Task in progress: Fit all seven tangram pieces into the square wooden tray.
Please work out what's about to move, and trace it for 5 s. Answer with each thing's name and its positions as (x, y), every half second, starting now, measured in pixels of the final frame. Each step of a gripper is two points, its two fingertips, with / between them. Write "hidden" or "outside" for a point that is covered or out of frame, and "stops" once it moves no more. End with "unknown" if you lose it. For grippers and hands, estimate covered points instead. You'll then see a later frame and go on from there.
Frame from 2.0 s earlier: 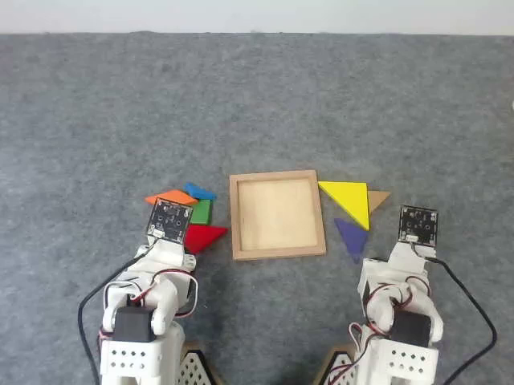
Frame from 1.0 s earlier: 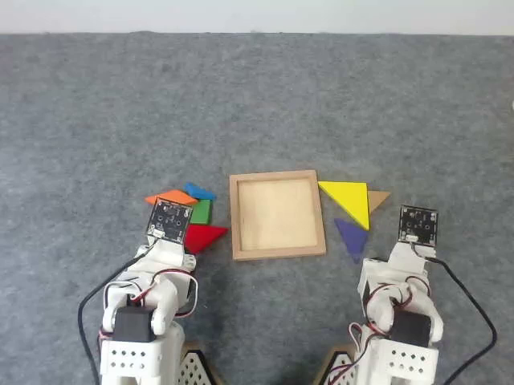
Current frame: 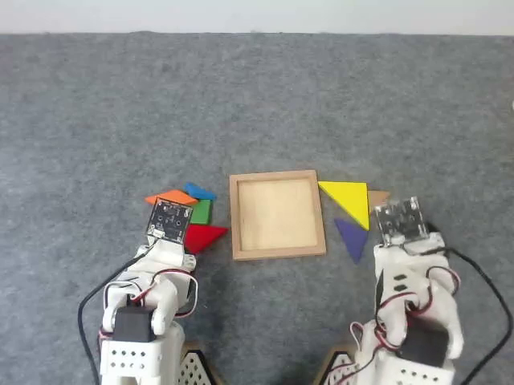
yellow large triangle: (351, 198) hidden hidden hidden (351, 198) (349, 197) (346, 195) (345, 186) (345, 180) stops
right gripper: (390, 248)/(401, 245) (368, 233)/(381, 225) (347, 218)/(361, 205) (339, 213)/(356, 193) (339, 214)/(360, 188) (341, 213)/(361, 186) (343, 209)/(360, 186) (348, 198)/(365, 178) (349, 193)/(364, 171) (348, 195)/(357, 167) (349, 191)/(357, 165)

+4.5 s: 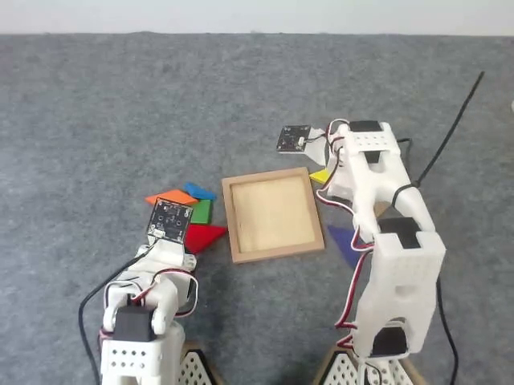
yellow large triangle: (345, 180) (348, 178) (351, 176) (358, 181) (363, 184) stops
brown small triangle: (378, 205) (380, 205) (382, 204) (387, 203) (390, 203) hidden hidden hidden hidden hidden (390, 203)
right gripper: (348, 195)/(357, 167) (349, 191)/(357, 165) (351, 188)/(357, 164) (352, 185)/(366, 166) (353, 184)/(373, 168) (353, 185)/(376, 168) (350, 187)/(375, 169) (343, 192)/(369, 170) (345, 193)/(372, 173) (347, 194)/(375, 175) (349, 195)/(377, 178)

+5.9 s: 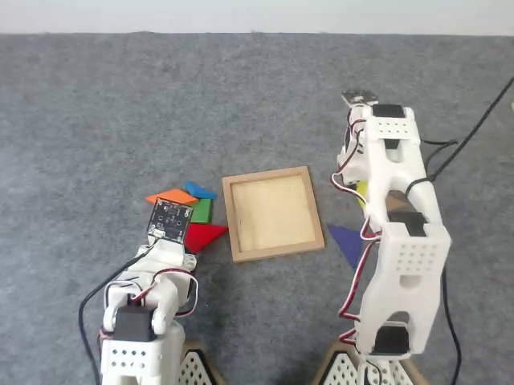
yellow large triangle: (366, 181) (362, 178) (361, 178) (360, 178) (348, 173) (344, 171) (344, 171) (344, 171) (349, 172) (362, 176) (374, 177)
right gripper: (355, 186)/(376, 173) (354, 186)/(373, 169) (353, 187)/(372, 168) (351, 186)/(373, 168) (350, 185)/(371, 167) (344, 181)/(365, 160) (344, 189)/(354, 158) (347, 189)/(351, 159) (350, 185)/(354, 160) (355, 184)/(369, 164) (364, 180)/(381, 164)

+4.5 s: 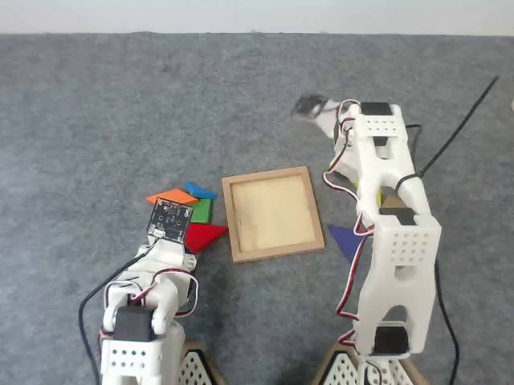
yellow large triangle: (362, 176) (374, 177) (385, 178) (383, 180) (381, 181) (373, 180) (371, 179) (369, 178) (367, 173) (365, 171) (364, 170)
brown small triangle: (391, 205) hidden hidden hidden hidden hidden (394, 205) (394, 203) (394, 198) stops
right gripper: (355, 184)/(369, 164) (364, 180)/(381, 164) (373, 175)/(394, 164) (372, 176)/(395, 170) (371, 176)/(397, 176) (369, 176)/(412, 187) (353, 166)/(395, 185) (349, 171)/(389, 187) (349, 172)/(383, 178) (354, 168)/(383, 170) (352, 168)/(380, 165)

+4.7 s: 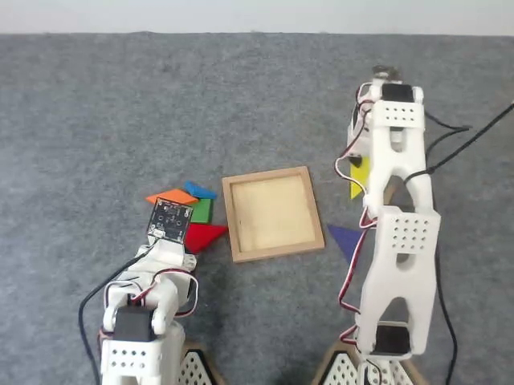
yellow large triangle: (365, 170) (363, 170) (361, 170) hidden hidden (354, 173) (354, 178) (354, 180) (354, 180) (354, 179) (356, 176)
right gripper: (357, 165)/(383, 167) (349, 169)/(377, 165) (342, 172)/(372, 162) (333, 170)/(367, 161) (334, 172)/(366, 162) (335, 172)/(363, 163) (340, 172)/(364, 166) (340, 175)/(365, 168) (339, 179)/(365, 170) stops

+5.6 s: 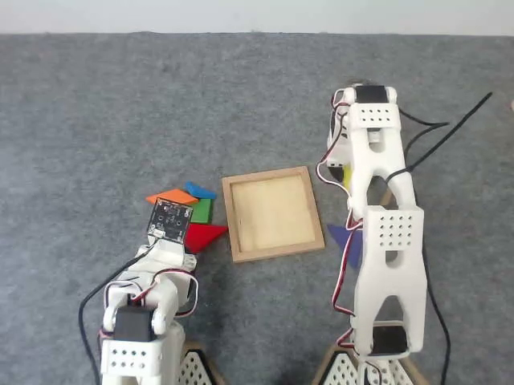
yellow large triangle: (358, 172) (358, 172) (355, 170) (354, 168) (356, 169) (363, 170) (369, 171) (372, 177) (375, 183) (384, 191) (394, 198)
brown small triangle: (393, 197) (393, 197) (393, 197) (393, 197) (393, 197) (393, 197) (393, 197) (393, 197) (393, 198) (393, 207) (393, 216)
right gripper: (341, 178)/(366, 168) (341, 178)/(365, 164) (337, 177)/(361, 161) (336, 169)/(360, 155) (337, 173)/(361, 158) (345, 175)/(370, 162) (353, 176)/(378, 166) (358, 176)/(383, 169) (365, 177)/(389, 174) (374, 182)/(401, 188) (383, 188)/(412, 202)

